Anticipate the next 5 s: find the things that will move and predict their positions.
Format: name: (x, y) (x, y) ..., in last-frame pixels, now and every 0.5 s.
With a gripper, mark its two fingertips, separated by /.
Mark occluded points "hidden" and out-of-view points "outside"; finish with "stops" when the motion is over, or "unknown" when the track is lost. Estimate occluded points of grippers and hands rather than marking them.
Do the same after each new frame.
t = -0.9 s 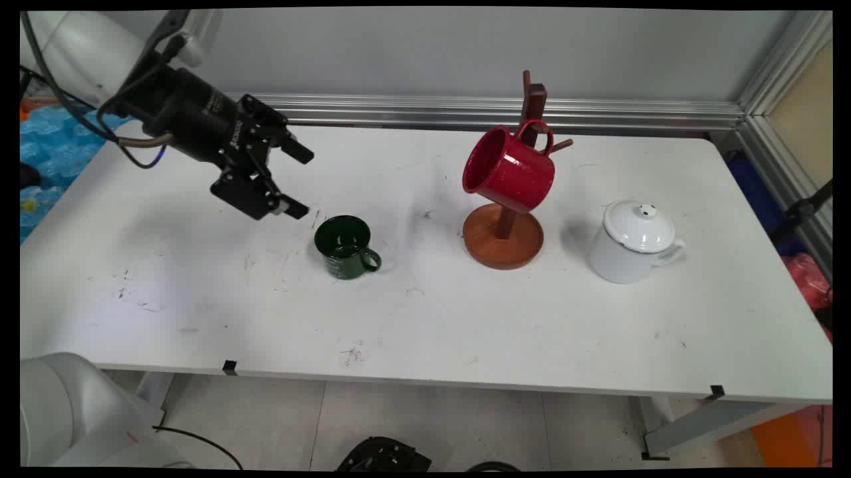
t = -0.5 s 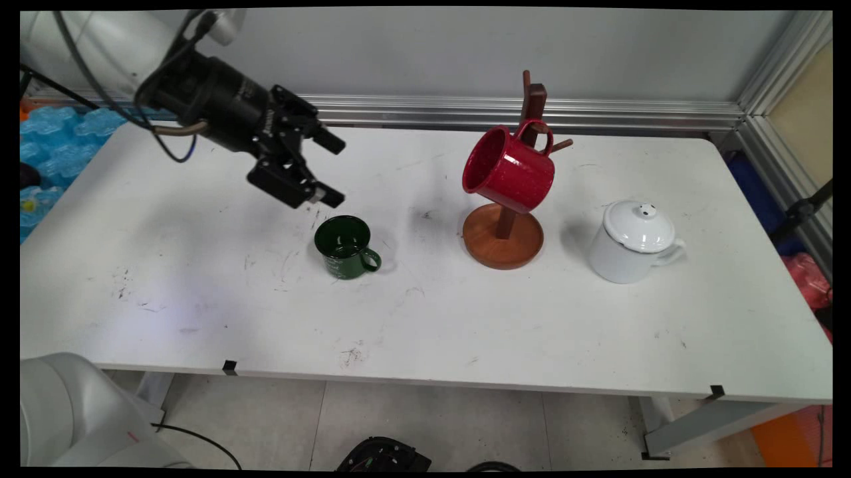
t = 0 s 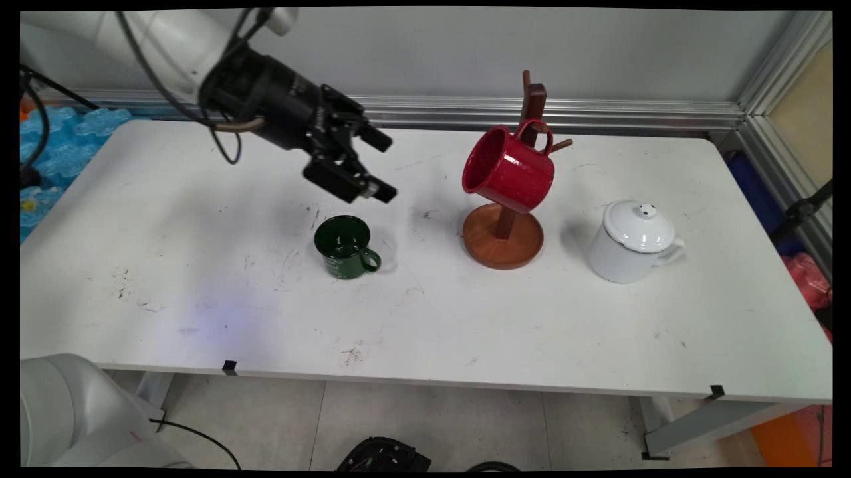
red mug: (509, 167) (509, 167) (509, 167) (509, 167) (509, 167) (509, 167) (510, 163) (517, 161) (532, 158) (536, 161) (516, 161)
robot gripper: (392, 195)/(388, 145) (440, 198)/(431, 151) (473, 203)/(459, 159) (505, 204)/(490, 163) (522, 204)/(508, 166) (534, 195)/(522, 168) (533, 188)/(526, 174) (539, 187)/(532, 174) (552, 186)/(546, 173) (553, 192)/(548, 177) (531, 193)/(528, 179)

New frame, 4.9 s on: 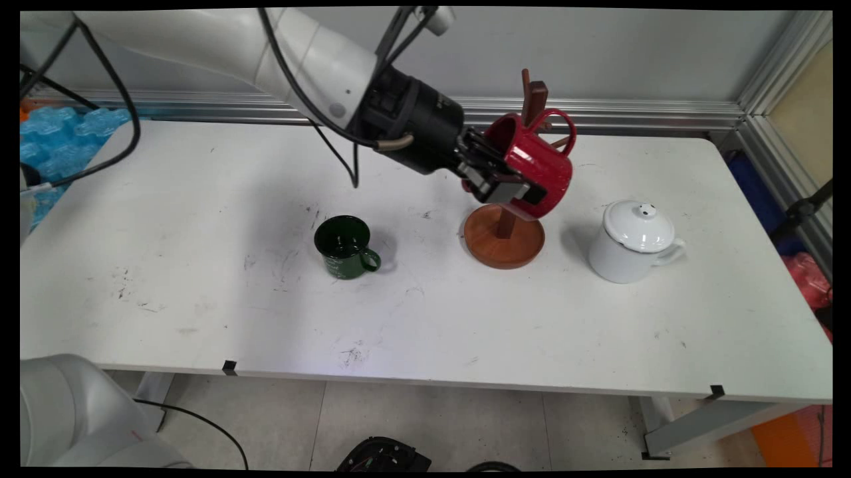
red mug: (527, 163) (488, 155) (443, 138) (404, 117) (387, 104) (372, 92) (361, 88) (355, 102) (349, 124) (346, 148) (347, 167)
robot gripper: (543, 195)/(539, 181) (499, 188)/(497, 173) (452, 171)/(452, 156) (412, 149)/(412, 136) (393, 136)/(394, 124) (375, 124)/(377, 113) (360, 119)/(363, 110) (349, 132)/(352, 123) (339, 151)/(343, 143) (335, 173)/(339, 165) (335, 191)/(339, 183)

